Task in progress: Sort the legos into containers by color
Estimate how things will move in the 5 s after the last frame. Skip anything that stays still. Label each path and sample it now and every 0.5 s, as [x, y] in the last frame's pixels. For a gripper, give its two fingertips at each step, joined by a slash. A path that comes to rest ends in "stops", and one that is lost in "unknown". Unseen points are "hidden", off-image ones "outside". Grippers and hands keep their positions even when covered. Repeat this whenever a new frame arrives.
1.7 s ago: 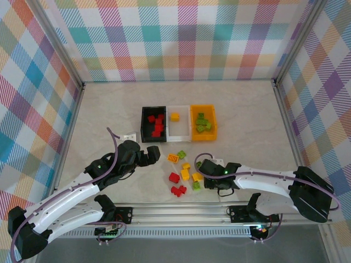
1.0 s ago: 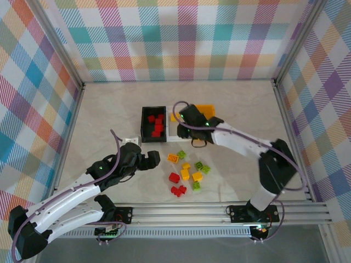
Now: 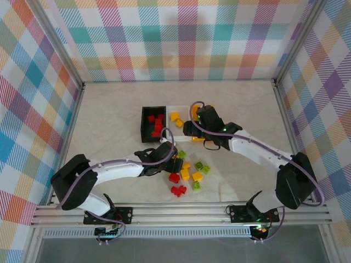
long yellow lego brick: [173, 158] hidden hidden [180, 128] [177, 129] stops
robot's left gripper: [164, 158]/[179, 163] [166, 157]/[176, 161] [167, 149]/[175, 152] [173, 120]/[182, 121] [172, 115]/[191, 116] [152, 150]/[171, 151] [140, 153]/[160, 153] [139, 154]/[158, 153] [141, 155]/[160, 155] [155, 154]/[173, 157] [176, 147]/[190, 152]
robot's right gripper: [187, 128]/[201, 129] [191, 128]/[205, 130] [195, 133]/[210, 135] [202, 146]/[216, 148] [203, 161]/[217, 163] [196, 164]/[209, 163] [196, 167]/[205, 164] [198, 152]/[204, 151] [199, 119]/[206, 120] [197, 119]/[211, 121] [208, 134]/[222, 137]

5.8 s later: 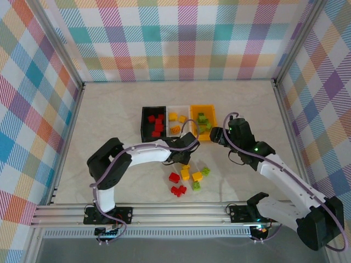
red lego brick: [174, 178] [174, 178] [174, 178] hidden hidden hidden hidden hidden hidden [149, 123] [150, 124]
robot's left gripper: [179, 153]/[185, 156] [197, 119]/[203, 121] [198, 114]/[210, 114] [162, 124]/[181, 123] [124, 154]/[142, 150] [118, 158]/[136, 154] [118, 158]/[137, 154] [119, 159]/[138, 154] [122, 161]/[140, 157] [126, 162]/[144, 159] [155, 172]/[173, 177]
robot's right gripper: [214, 132]/[229, 135] [218, 140]/[232, 144] [216, 149]/[230, 153] [194, 167]/[207, 165] [166, 176]/[178, 169] [168, 177]/[176, 172] [171, 178]/[176, 174] [163, 157]/[169, 154] [144, 117]/[150, 116] [143, 115]/[155, 114] [170, 126]/[184, 125]

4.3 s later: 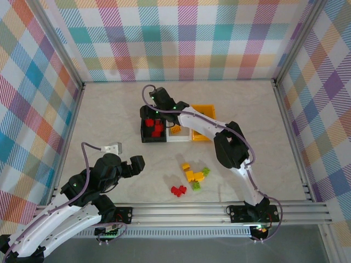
red lego brick: [176, 191] [176, 191] hidden hidden hidden hidden hidden [158, 118] [157, 117] [157, 117] hidden
robot's left gripper: [123, 162]/[141, 158] [140, 164]/[158, 163] [166, 182]/[183, 192] [172, 186]/[185, 195] [173, 188]/[181, 194] [158, 156]/[167, 158] [151, 119]/[159, 118] [149, 114]/[163, 112] [172, 164]/[187, 171] [178, 184]/[189, 192] [181, 186]/[187, 189]
robot's right gripper: [142, 114]/[152, 113] [156, 117]/[170, 117] [182, 137]/[196, 137] [190, 134]/[205, 134] [193, 134]/[208, 135] [197, 135]/[211, 137] [198, 139]/[212, 141] [201, 141]/[215, 143] [202, 146]/[216, 149] stops

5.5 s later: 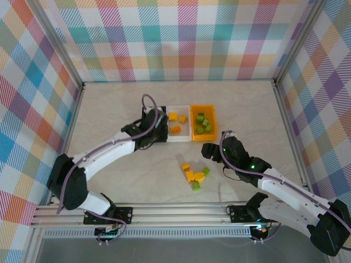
small yellow lego brick: [186, 167] [186, 167] hidden hidden hidden hidden [177, 124] [177, 125] [177, 125] hidden hidden
robot's left gripper: [158, 129]/[164, 129] [151, 116]/[159, 116] [152, 113]/[169, 111] [135, 146]/[153, 142] [134, 153]/[151, 149] [136, 158]/[154, 155] [151, 163]/[169, 164] [182, 172]/[196, 180] [174, 169]/[185, 173] [172, 165]/[187, 170] [173, 168]/[181, 171]
robot's right gripper: [205, 147]/[219, 149] [205, 149]/[220, 151] [187, 158]/[201, 156] [177, 170]/[189, 166] [179, 166]/[184, 164] [173, 124]/[179, 124] [169, 114]/[183, 114] [192, 136]/[206, 136] [199, 140]/[213, 141] [201, 142]/[215, 143] [203, 141]/[217, 143]

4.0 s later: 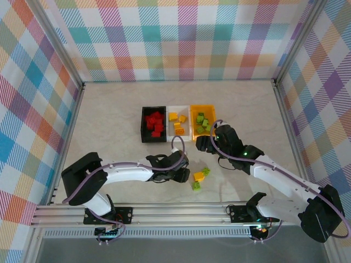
green lego brick: [196, 186] [196, 186] [196, 186] [196, 186] hidden hidden hidden hidden hidden [206, 126] [206, 126]
robot's left gripper: [174, 169]/[185, 173] [173, 165]/[187, 170] [173, 168]/[181, 171] [177, 123]/[185, 124] [179, 119]/[192, 120] [174, 122]/[194, 124] [149, 150]/[168, 149] [142, 150]/[162, 149] [142, 153]/[162, 152] [151, 156]/[170, 157] [179, 168]/[194, 175]
robot's right gripper: [199, 140]/[213, 141] [201, 142]/[215, 143] [203, 141]/[217, 143] [204, 146]/[219, 148] [205, 149]/[219, 151] [196, 174]/[210, 173] [190, 187]/[202, 184] [188, 186]/[194, 185] [195, 138]/[201, 138] [193, 120]/[202, 122] [199, 125]/[212, 128]

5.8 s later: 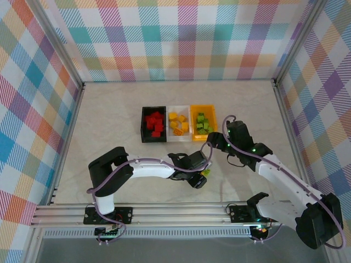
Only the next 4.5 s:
yellow lego brick: [200, 176] [193, 165] hidden [180, 127] stops
green lego brick: [206, 172] [206, 172] [206, 172] [206, 172] hidden hidden hidden [196, 124] stops
robot's left gripper: [195, 174]/[202, 182] [190, 171]/[195, 175] [174, 126]/[180, 127] [173, 117]/[186, 119] [159, 135]/[179, 136] [141, 158]/[160, 158] [137, 157]/[156, 156] [134, 159]/[153, 157] [125, 152]/[145, 150] [91, 140]/[111, 131]
robot's right gripper: [210, 138]/[223, 142] [212, 139]/[225, 143] [213, 144]/[226, 148] [211, 152]/[224, 156] [200, 170]/[214, 169] [204, 171]/[211, 170] [197, 143]/[203, 143] [192, 117]/[202, 117] [197, 112]/[216, 113] [210, 126]/[229, 130]

